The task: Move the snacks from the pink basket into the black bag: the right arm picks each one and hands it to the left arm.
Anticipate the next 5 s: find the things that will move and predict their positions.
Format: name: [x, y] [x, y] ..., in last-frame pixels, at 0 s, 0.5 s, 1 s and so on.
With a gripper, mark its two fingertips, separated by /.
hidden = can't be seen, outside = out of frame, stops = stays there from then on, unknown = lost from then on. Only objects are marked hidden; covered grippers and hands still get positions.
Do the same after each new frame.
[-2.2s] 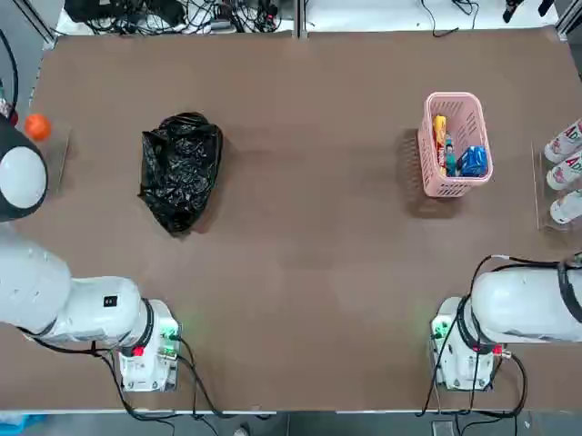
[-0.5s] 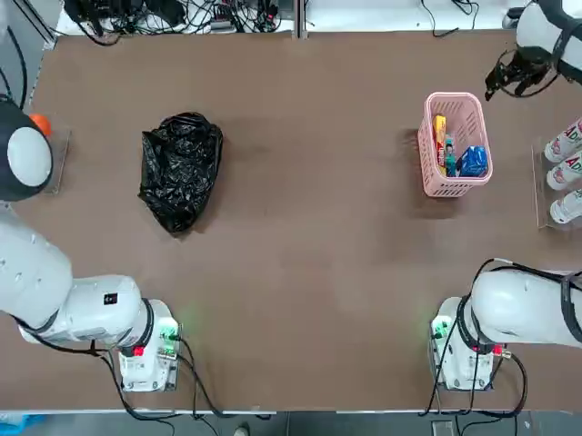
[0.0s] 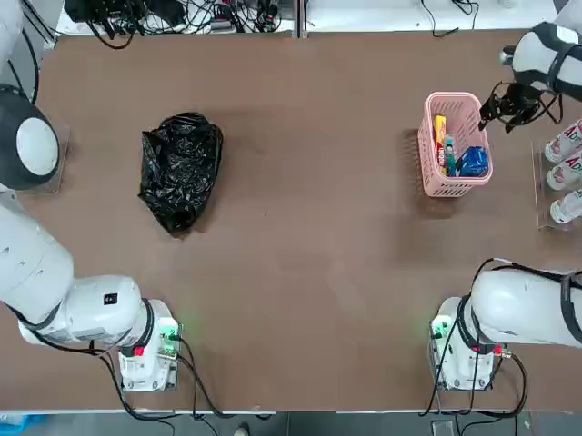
left gripper: [112, 38]/[142, 33] [111, 38]/[140, 33] [104, 38]/[135, 32] [105, 39]/[136, 34] [106, 41]/[138, 36] [106, 43]/[138, 38] [100, 30]/[130, 25] outside outside outside [101, 23]/[131, 15]
right gripper: [480, 129]/[507, 132] [474, 137]/[500, 141] [465, 140]/[490, 141] [463, 148]/[488, 149] [461, 156]/[486, 157] [459, 164]/[483, 165] [457, 168]/[481, 168] [457, 169]/[479, 169] [457, 170]/[476, 169] [460, 165]/[477, 163] [464, 157]/[480, 154]

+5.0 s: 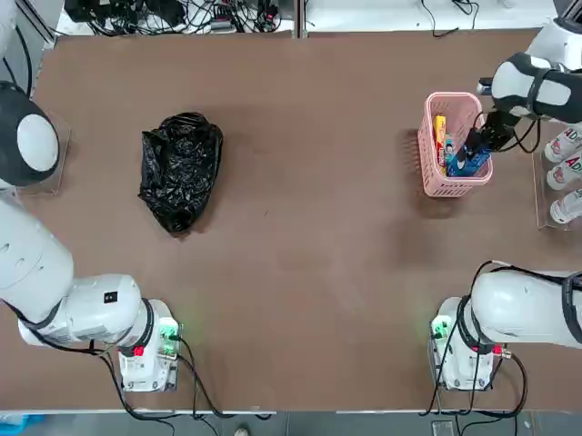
blue cookie box: [469, 160] [482, 134] [482, 108] [455, 90] [413, 72] [373, 48] [332, 34] [298, 35] [270, 39] [250, 49] [243, 60]
left gripper: [101, 23]/[131, 15] [107, 25]/[137, 18] [108, 27]/[138, 19] [109, 26]/[140, 19] [115, 24]/[145, 18] [145, 30]/[169, 18] [186, 40]/[203, 18] [205, 46]/[220, 19] [212, 50]/[226, 22] [218, 53]/[236, 28] [225, 61]/[247, 40]
right gripper: [464, 157]/[480, 154] [478, 126]/[496, 123] [479, 98]/[497, 97] [457, 74]/[473, 79] [419, 51]/[432, 60] [383, 27]/[393, 43] [348, 14]/[355, 36] [315, 16]/[320, 41] [286, 22]/[290, 48] [265, 32]/[270, 60] [257, 40]/[263, 70]

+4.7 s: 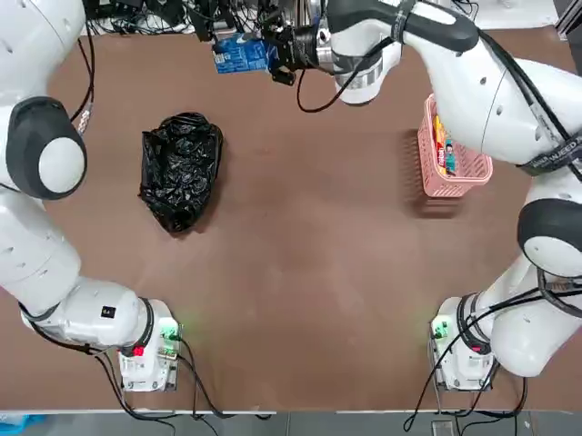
blue cookie box: [244, 54] [242, 64] [243, 64] [239, 64] [214, 78] [198, 112] [183, 145] [181, 149] [185, 143] stops
left gripper: [219, 54]/[241, 31] [229, 65]/[251, 45] [232, 67]/[247, 49] [226, 67]/[238, 49] [201, 79]/[214, 62] [187, 113]/[198, 97] [173, 147]/[182, 132] [173, 153]/[181, 137] [174, 147]/[188, 130] [170, 121]/[188, 109] outside
right gripper: [258, 37]/[265, 65] [256, 42]/[262, 73] [255, 40]/[264, 74] [246, 35]/[260, 78] [244, 36]/[257, 79] [268, 47]/[285, 77] [292, 59]/[313, 76] [334, 62]/[356, 65] [381, 84]/[407, 81] [414, 105]/[442, 100] [423, 116]/[448, 111]

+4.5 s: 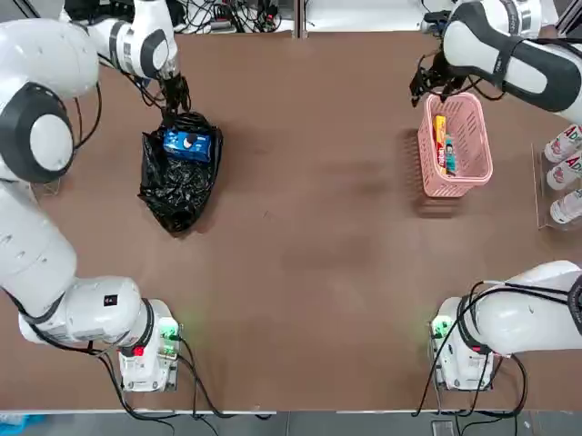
right gripper: [414, 105]/[442, 100] [423, 116]/[448, 111] [432, 126]/[454, 123] [437, 134]/[457, 132] [437, 138]/[455, 137] [436, 143]/[453, 143] [434, 148]/[449, 148] [433, 149]/[447, 150] stops

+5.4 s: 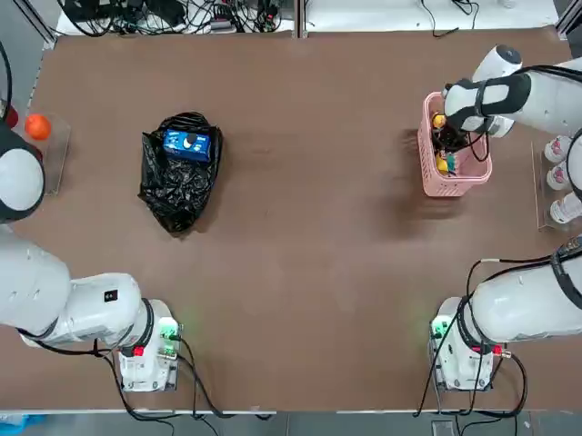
yellow wafer packet: [440, 144] [441, 141] [443, 137] [449, 140] [451, 143] [453, 146] [458, 141] [463, 127] [461, 99] [427, 63] [366, 49]
right gripper: [435, 147]/[445, 147] [436, 145]/[446, 145] [438, 144]/[447, 143] [448, 144]/[457, 140] [450, 148]/[458, 143] [452, 152]/[460, 146] [457, 145]/[465, 139] [464, 129]/[471, 124] [463, 103]/[470, 97] [429, 69]/[436, 62] [369, 59]/[375, 51]

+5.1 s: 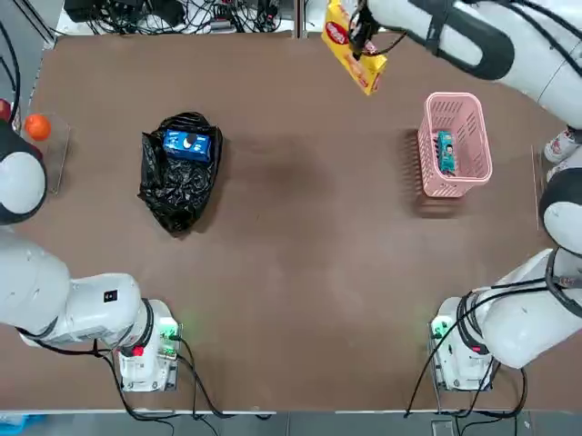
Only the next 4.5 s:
yellow wafer packet: [353, 47] [306, 65] [279, 72] [253, 78] [244, 84] [239, 82] [238, 82] [239, 82] [238, 84] [218, 81]
left gripper: outside [147, 37]/[162, 16] [176, 44]/[189, 20] [201, 52]/[215, 25] [209, 64]/[225, 36] [208, 76]/[226, 48] [212, 77]/[226, 55] [217, 74]/[224, 61] [216, 74]/[222, 62] [197, 72]/[203, 61]
right gripper: [356, 58]/[362, 50] [307, 73]/[314, 64] [281, 81]/[287, 72] [254, 93]/[261, 84] [246, 101]/[252, 92] [242, 99]/[248, 90] [240, 100]/[246, 90] [238, 101]/[246, 92] [235, 104]/[252, 92] [233, 111]/[254, 95]

